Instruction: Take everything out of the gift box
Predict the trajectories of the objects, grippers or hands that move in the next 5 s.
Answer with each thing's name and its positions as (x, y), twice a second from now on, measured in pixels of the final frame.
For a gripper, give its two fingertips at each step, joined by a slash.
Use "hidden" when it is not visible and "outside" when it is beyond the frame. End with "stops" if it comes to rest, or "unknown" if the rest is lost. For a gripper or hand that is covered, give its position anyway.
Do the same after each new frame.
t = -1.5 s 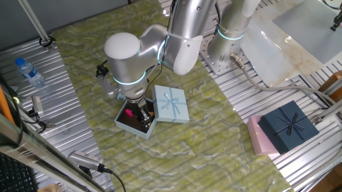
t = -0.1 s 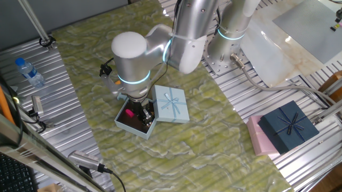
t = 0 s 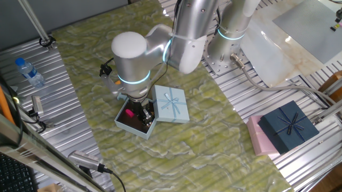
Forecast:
gripper: (145, 124)/(140, 118) (145, 123)/(139, 117) (143, 120)/(136, 114) (140, 115)/(135, 111) (140, 115)/(136, 112) (141, 117)/(136, 111) (140, 115)/(137, 113) (135, 117)/(132, 114) (136, 117)/(132, 113) (137, 116)/(130, 110) (137, 116)/(130, 111)

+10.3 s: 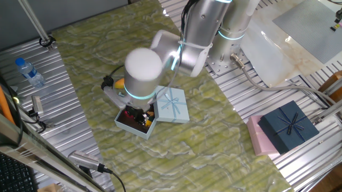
gripper: (138, 121)/(132, 115) (136, 118)/(130, 112) (136, 118)/(129, 112) (135, 119)/(129, 113) (137, 122)/(131, 116) (141, 123)/(134, 117) (138, 119)/(135, 115) (136, 116)/(134, 112) (136, 118)/(134, 110) (135, 116)/(133, 108) (135, 115)/(133, 106)

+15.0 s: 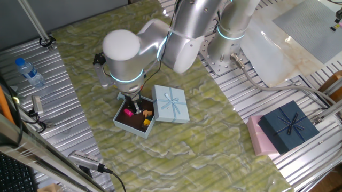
gripper: (135, 110)/(135, 110) (136, 109)/(136, 109) (137, 108)/(137, 108) (136, 108)/(136, 108) (136, 109)/(136, 109) (134, 114)/(134, 114) (133, 119)/(131, 116) (135, 118)/(132, 112) (134, 121)/(132, 115) (136, 115)/(134, 111) (136, 114)/(134, 110)

